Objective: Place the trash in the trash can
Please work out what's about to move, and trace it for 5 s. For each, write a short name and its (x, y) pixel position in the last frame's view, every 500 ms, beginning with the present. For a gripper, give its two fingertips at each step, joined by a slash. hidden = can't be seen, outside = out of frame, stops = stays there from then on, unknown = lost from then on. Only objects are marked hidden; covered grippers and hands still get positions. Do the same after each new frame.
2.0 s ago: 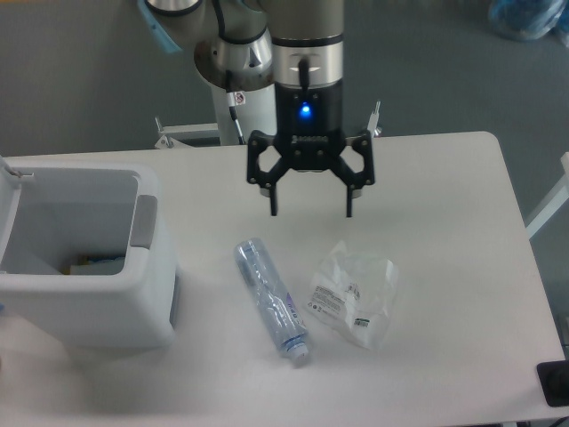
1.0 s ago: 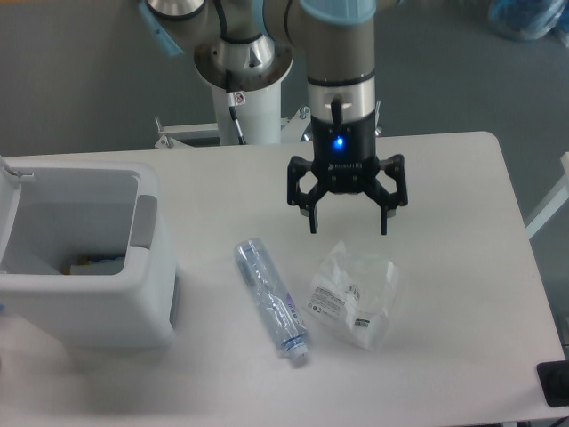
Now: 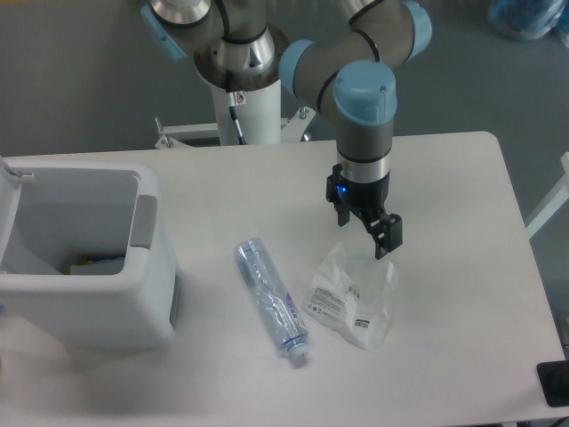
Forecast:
clear plastic bag: (354, 296) (354, 296) (354, 296) (354, 299) (354, 300) (359, 301) (368, 272) (353, 228) (260, 213) (139, 177) (63, 165)
gripper: (380, 255)/(345, 225) (373, 258)/(353, 222) (357, 278)/(337, 242) (349, 284)/(327, 248) (344, 284)/(328, 258) (339, 270)/(339, 270) (368, 249)/(368, 249) (353, 199)/(353, 199) (264, 169)/(264, 169) (149, 132)/(149, 132) (68, 110)/(68, 110)

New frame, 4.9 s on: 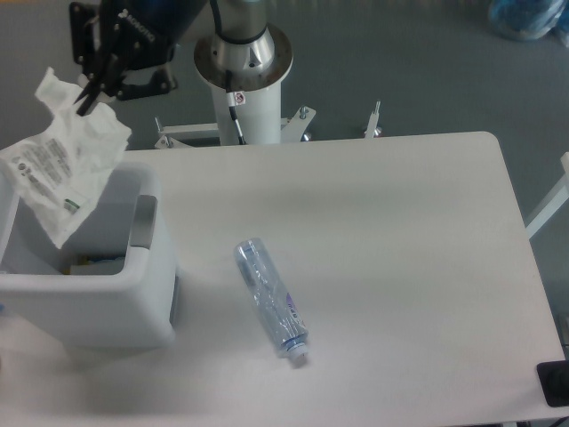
clear plastic bag: (66, 158) (52, 190) (80, 222) (73, 241) (96, 262) stops
gripper: (77, 108)/(77, 108) (66, 148)/(66, 148) (82, 184)/(82, 184) (98, 208)/(74, 187) (114, 202)/(58, 158) (283, 233)/(219, 215) (351, 313)/(298, 320) (355, 330)/(307, 340) (352, 341)/(306, 355) (342, 350)/(297, 365) (326, 356)/(283, 370)

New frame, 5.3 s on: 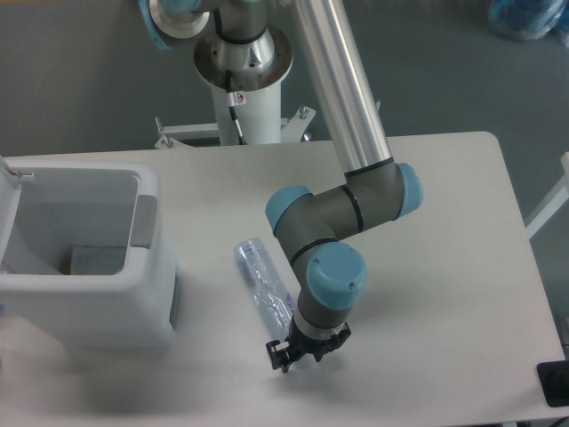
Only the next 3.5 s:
clear plastic bottle: (271, 299) (272, 297) (272, 295) (288, 293) (268, 259) (174, 214) (74, 208) (83, 226)
gripper: (315, 357)/(282, 368) (308, 357)/(285, 365) (303, 359)/(290, 363) (325, 362)/(311, 366) (331, 310)/(309, 313) (189, 233)/(163, 233) (60, 239)/(35, 236) (47, 265)/(2, 258)

